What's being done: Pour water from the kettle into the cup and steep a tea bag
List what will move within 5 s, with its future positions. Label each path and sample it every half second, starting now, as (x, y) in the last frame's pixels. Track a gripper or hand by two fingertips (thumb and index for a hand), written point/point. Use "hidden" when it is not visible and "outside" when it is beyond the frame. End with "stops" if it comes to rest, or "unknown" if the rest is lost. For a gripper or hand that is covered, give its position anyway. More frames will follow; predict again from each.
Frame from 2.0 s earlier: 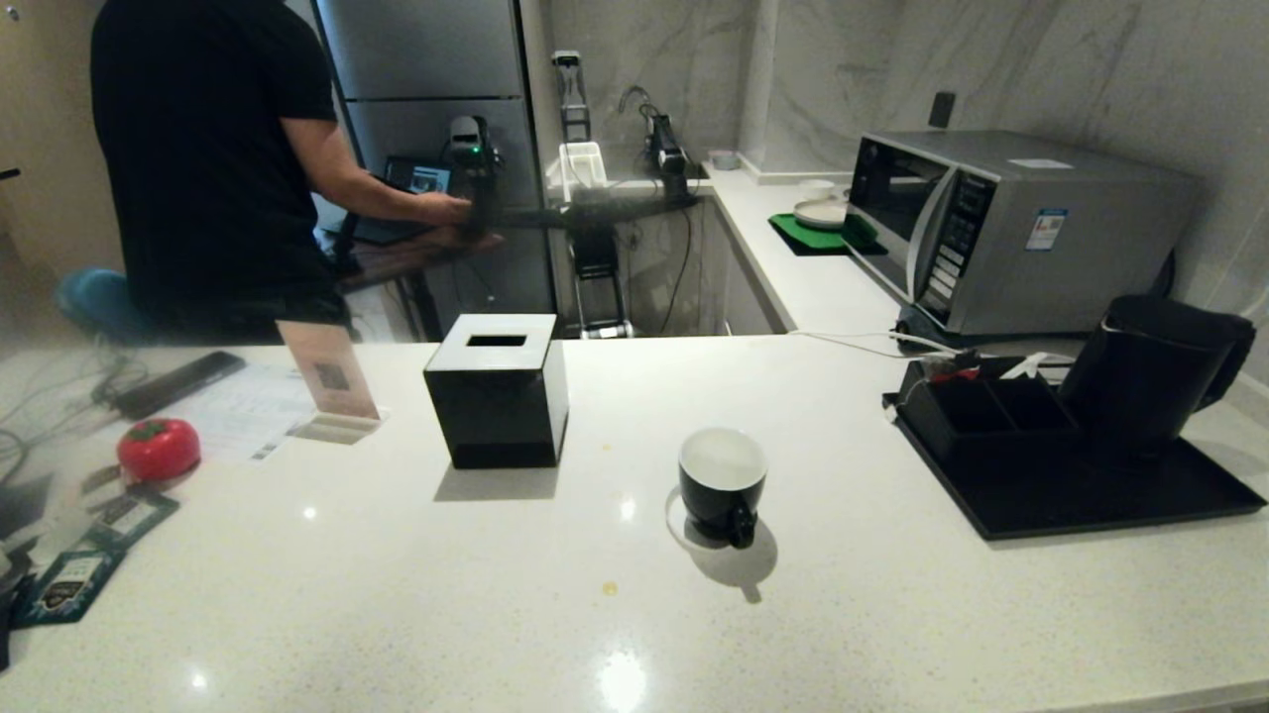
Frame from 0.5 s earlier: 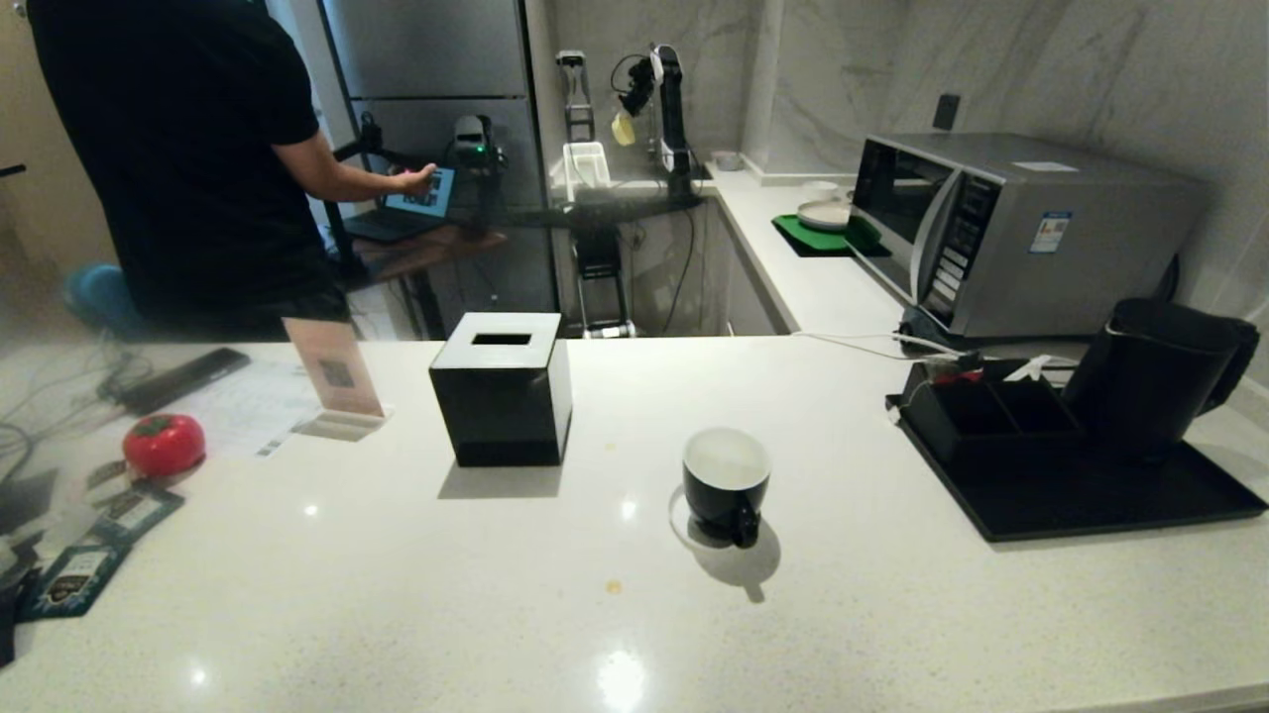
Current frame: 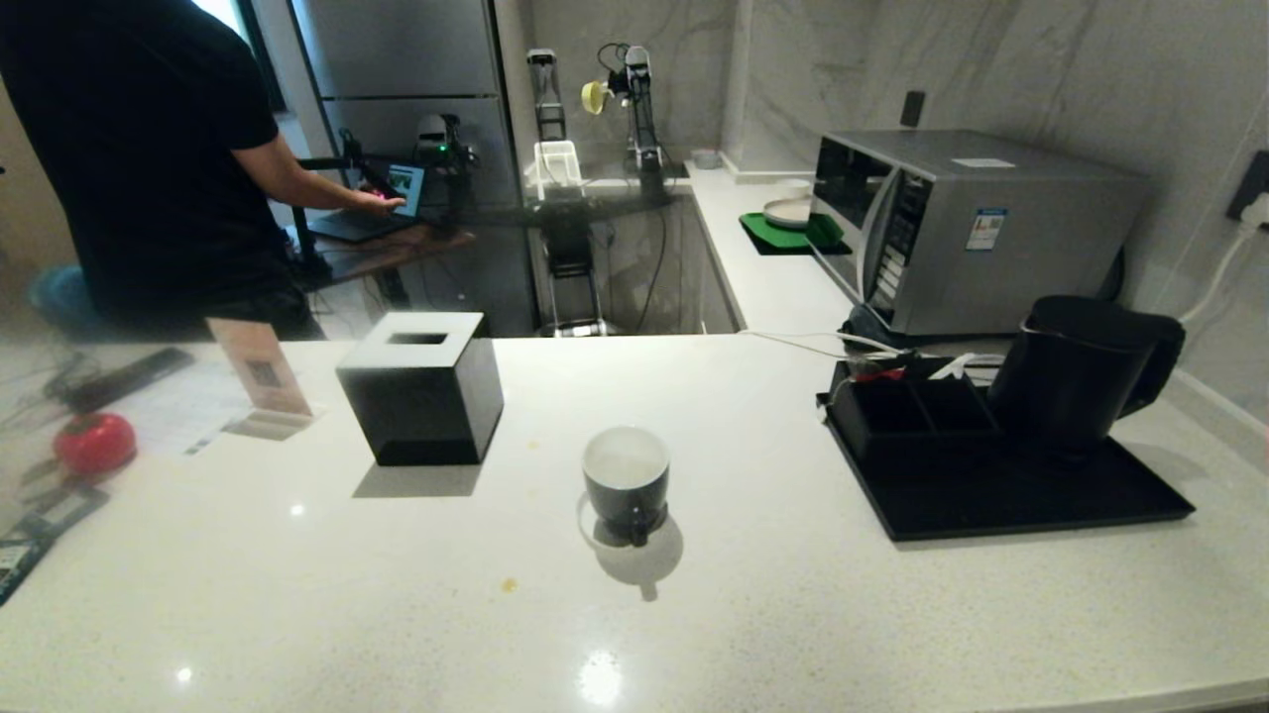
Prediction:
black electric kettle: (1079, 376) (1001, 374) (958, 375) (917, 376) (898, 376) stops
yellow sponge: (593, 95) (578, 112) (575, 94) (574, 75) (577, 65) (581, 65) hidden hidden (567, 83) stops
hand on the right: (393, 200)/(404, 202) (359, 178)/(373, 180) (344, 178)/(358, 176) (331, 179)/(344, 173) (318, 154)/(328, 155) (311, 130)/(320, 144) (310, 137)/(321, 156) (309, 143)/(323, 168) (297, 134)/(316, 158) (294, 140)/(311, 164) (279, 126)/(302, 150)
robot's right gripper: outside outside outside outside outside outside outside outside outside outside (1136, 520)/(1139, 519)

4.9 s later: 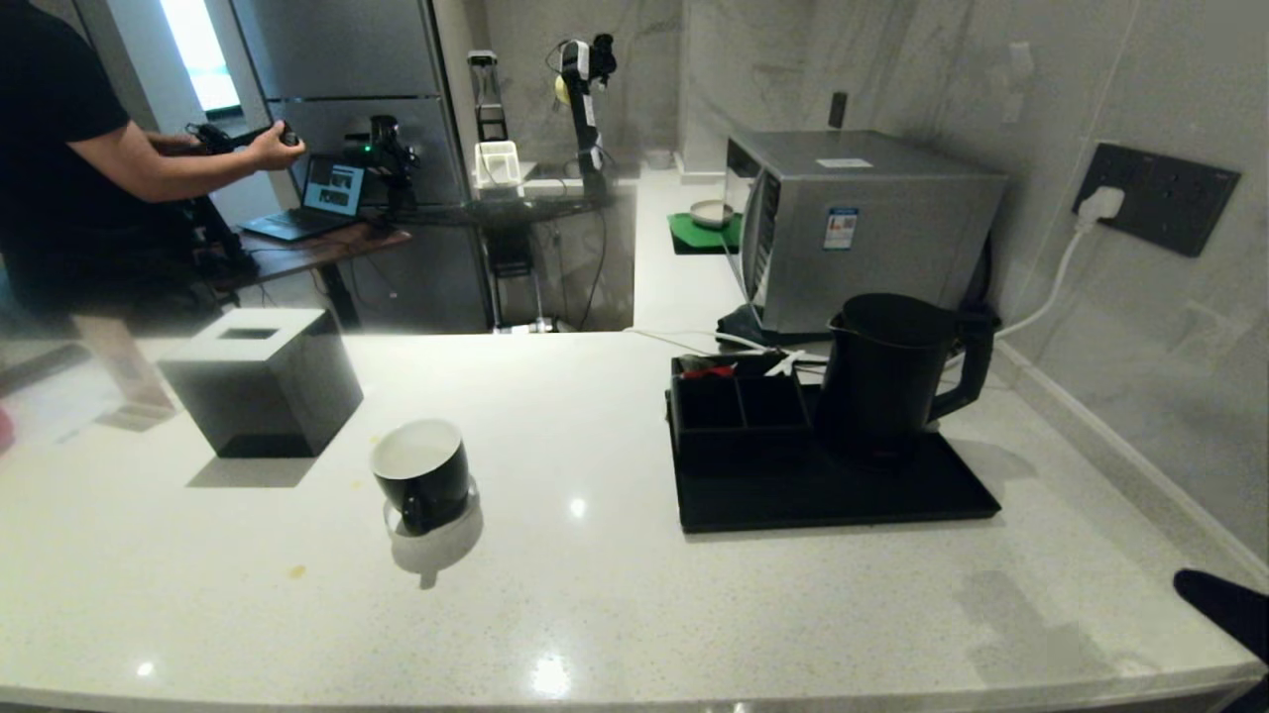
yellow sponge: (563, 89) (559, 71) (551, 62) (551, 58) (555, 65) (554, 74) (554, 76) (556, 71) (557, 67) hidden (627, 93)
hand on the right: (282, 125)/(303, 147) (272, 131)/(299, 159) (273, 141)/(290, 170) (279, 160)/(288, 182) (283, 176)/(288, 189) (277, 182)/(283, 192) (274, 180)/(283, 187) (276, 140)/(288, 148) (268, 100)/(281, 110) (266, 102)/(279, 112) (281, 125)/(295, 131)
robot's right gripper: (1171, 555)/(1174, 554) (1075, 443)/(1078, 443) (1026, 427)/(1056, 426) (978, 386)/(1042, 387) (963, 372)/(1039, 376) (964, 359)/(1047, 368) (955, 358)/(1037, 366) (948, 342)/(1029, 351) (940, 332)/(1019, 341) (938, 332)/(1017, 339) (932, 324)/(1012, 330)

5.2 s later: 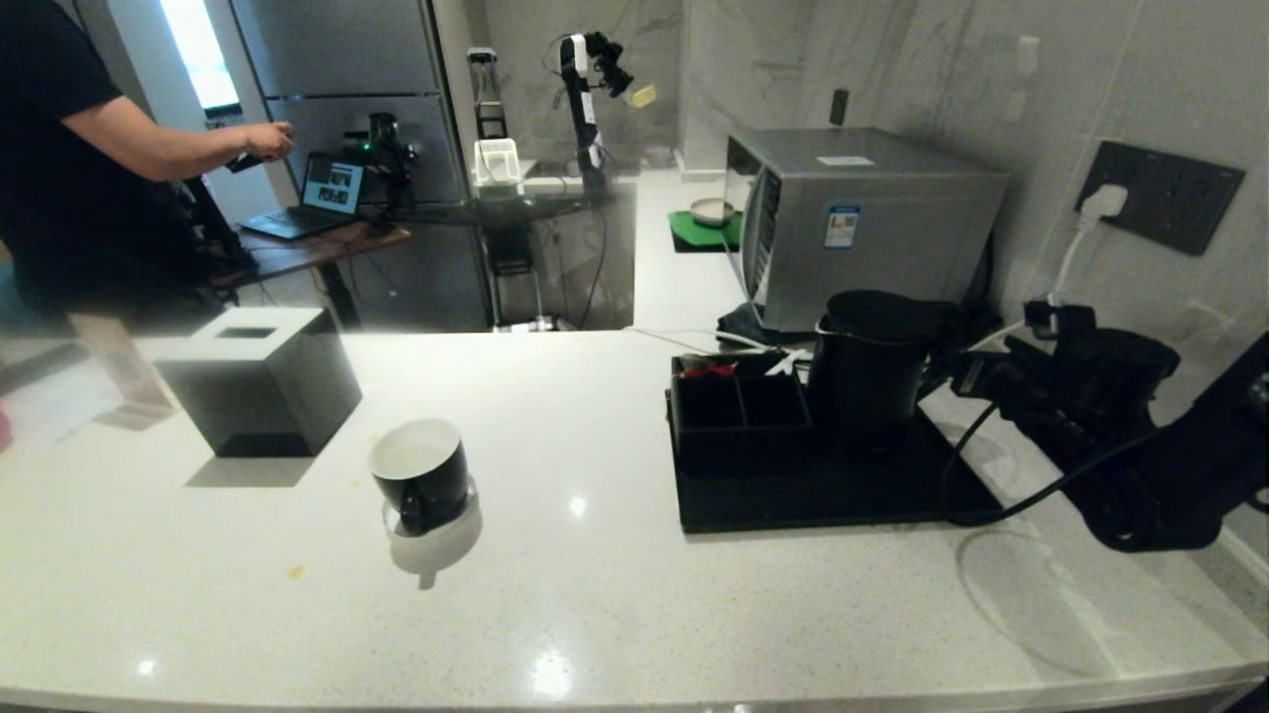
yellow sponge: (642, 95) (644, 110) (641, 128) (645, 137) (651, 145) (656, 153) (657, 157) stops
hand on the right: (280, 125)/(294, 131) (300, 154)/(310, 159) (305, 165)/(317, 164) (311, 174)/(323, 171) (317, 184)/(329, 178) (323, 192)/(335, 184) (324, 190)/(336, 182) (325, 187)/(337, 180) (319, 177)/(331, 170) (303, 155)/(315, 149) (288, 133)/(300, 128)
hand on the left: (214, 133)/(228, 145) (229, 144)/(243, 156) (218, 162)/(242, 160) (222, 169)/(249, 166) (228, 175)/(256, 172) (234, 180)/(264, 178) (235, 179)/(265, 178) (235, 179)/(265, 178) (236, 178)/(266, 178) outside outside
robot's right gripper: (928, 325)/(1007, 331) (928, 323)/(1008, 328) (921, 329)/(1001, 331) (921, 337)/(1003, 341) (919, 327)/(999, 333) (917, 321)/(995, 329) (913, 320)/(990, 328) (932, 317)/(970, 321) (945, 319)/(962, 320) (950, 324)/(968, 325) (966, 326)/(984, 328)

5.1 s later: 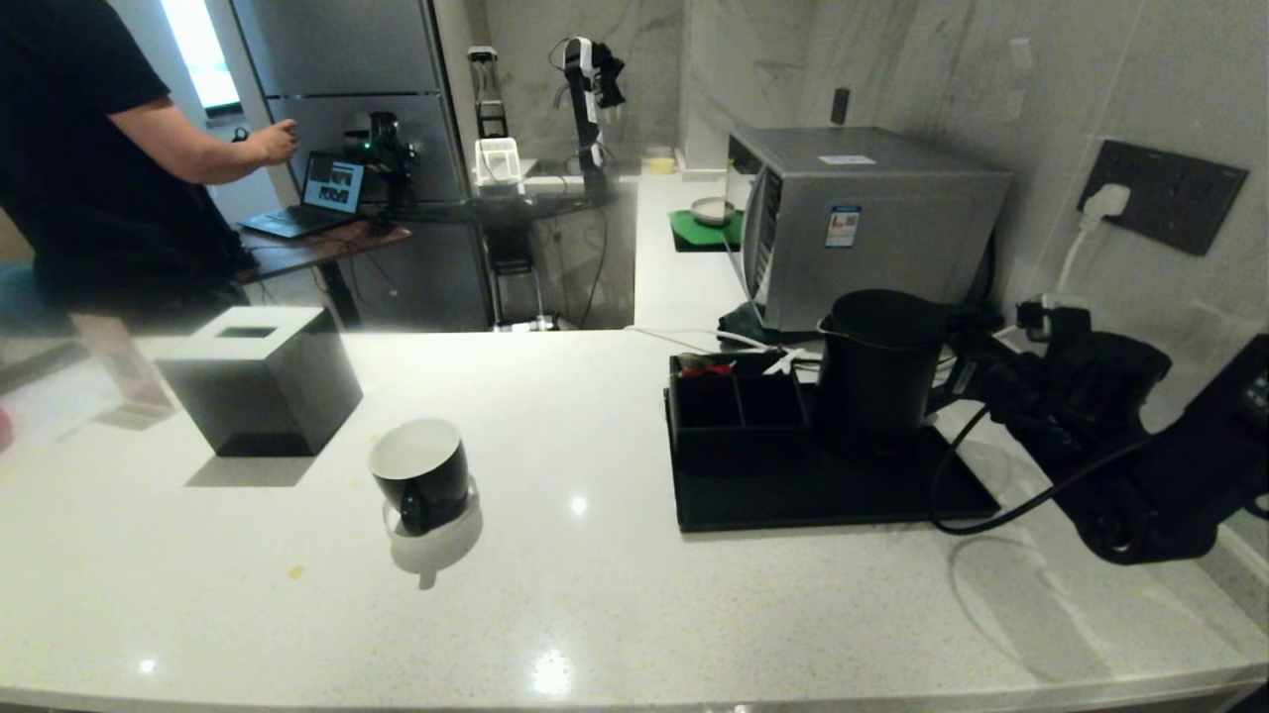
black electric kettle: (890, 368) (901, 374) (913, 383) (920, 386) (925, 386) (931, 387) (947, 401) (962, 416) (977, 430) (980, 442) (981, 451)
hand on the right: (283, 127)/(295, 123) (265, 121)/(276, 121) (228, 134)/(240, 140) (219, 157)/(230, 167) (229, 172)/(238, 184) (238, 186)/(246, 200) (235, 186)/(244, 201) (232, 186)/(242, 203) (230, 186)/(240, 205) (231, 187)/(241, 207) (229, 197)/(239, 217)
hand on the left: outside outside outside (163, 199)/(173, 213) (170, 212)/(179, 229) (177, 224)/(184, 244) outside outside outside outside outside
robot's right gripper: (969, 323)/(988, 325) (985, 326)/(1004, 329) (1000, 329)/(1019, 334) (1009, 329)/(1029, 335) (1017, 321)/(1037, 327) (1028, 326)/(1048, 332) (1047, 343)/(1068, 349) (1066, 357)/(1088, 363) (1086, 368)/(1109, 375) (1092, 385)/(1115, 393) (1092, 388)/(1114, 395)

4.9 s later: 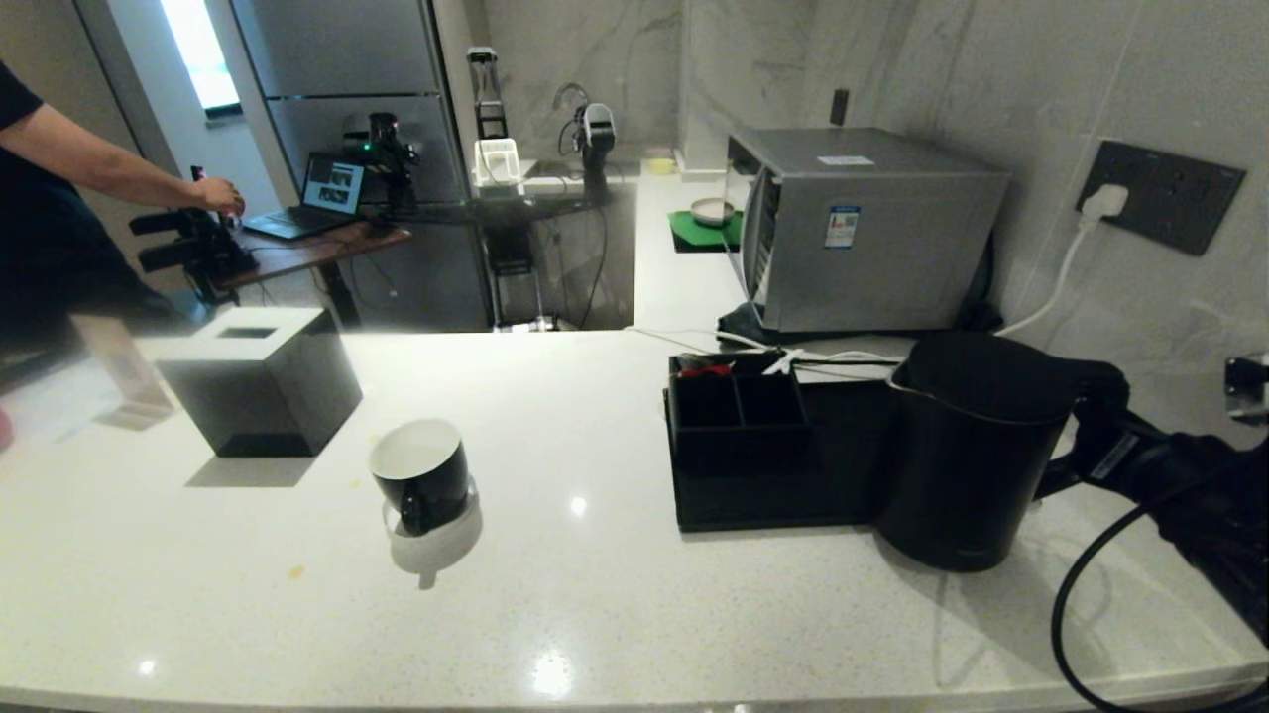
yellow sponge: (658, 164) (658, 164) (660, 160) (659, 159) (658, 158) (658, 158) (665, 158) (685, 159) (707, 159) (727, 158) (733, 158)
hand on the right: (232, 188)/(242, 208) (205, 253)/(215, 275) (135, 301)/(143, 323) (176, 291)/(181, 312) (200, 285)/(204, 305) (200, 285)/(202, 305) (211, 286)/(214, 307) (245, 290)/(248, 312) (287, 292)/(290, 314) (328, 291)/(332, 313) (347, 293)/(351, 315)

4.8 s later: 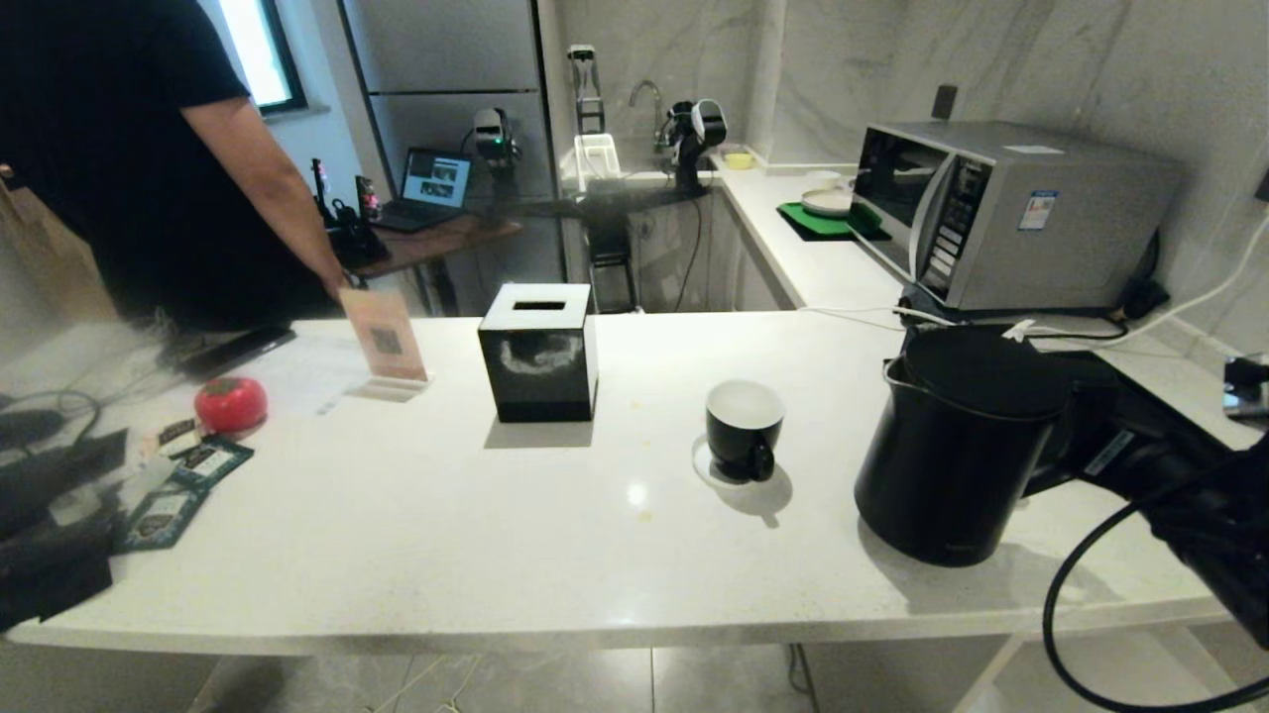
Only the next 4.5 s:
black electric kettle: (966, 442) (963, 432) (958, 404) (913, 392) (900, 381) (896, 380) (891, 374) (893, 368) (889, 359) (886, 354)
hand on the right: (353, 291)/(357, 313) (339, 295)/(343, 317) (339, 295)/(343, 317) (339, 295)/(343, 317) (339, 295)/(346, 314) (338, 307)/(350, 321) stops
robot's right gripper: (1088, 387)/(1109, 395) (1083, 375)/(1104, 384) (1071, 338)/(1092, 346) (1014, 312)/(1036, 318) (993, 312)/(1014, 317) (985, 307)/(1006, 312) (981, 300)/(1002, 304) (980, 288)/(1001, 290) (971, 276)/(992, 277) (964, 274)/(985, 273)

